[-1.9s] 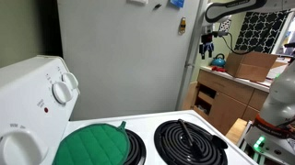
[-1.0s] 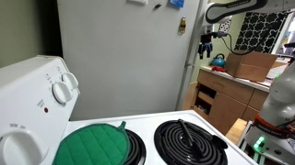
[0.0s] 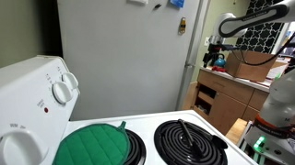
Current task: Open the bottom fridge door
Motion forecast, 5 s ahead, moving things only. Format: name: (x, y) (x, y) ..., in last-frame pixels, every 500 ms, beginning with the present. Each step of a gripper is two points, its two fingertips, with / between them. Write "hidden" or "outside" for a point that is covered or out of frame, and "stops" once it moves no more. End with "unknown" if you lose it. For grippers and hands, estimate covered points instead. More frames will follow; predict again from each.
bottom fridge door: (183, 95) (183, 95) (183, 95) (183, 95) (183, 95) (183, 95) (183, 95) (184, 95) (186, 95) (189, 95) (189, 95)
gripper: (212, 66)/(205, 67) (208, 70)/(203, 70) (203, 75)/(200, 73) (196, 75)/(197, 72) (192, 74)/(195, 72) (189, 74)/(191, 74) (189, 74)/(191, 75) (190, 75)/(191, 75) (192, 76)/(193, 76) (198, 79)/(198, 79) (198, 78)/(198, 78)

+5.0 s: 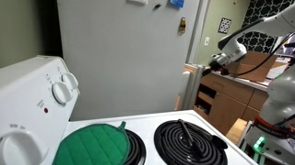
gripper: (198, 78)/(198, 78) (200, 76)/(199, 77) (202, 77)/(199, 78) (208, 77)/(204, 77) (210, 77)/(205, 77) (209, 77)/(205, 77) (211, 77)/(208, 77) (212, 77)/(211, 78) (214, 77)/(213, 78) (218, 77)/(221, 80) (228, 77)/(230, 80)

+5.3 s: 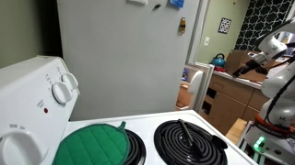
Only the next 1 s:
gripper: (233, 75)/(235, 76) (235, 72)/(239, 73) (236, 71)/(240, 72)

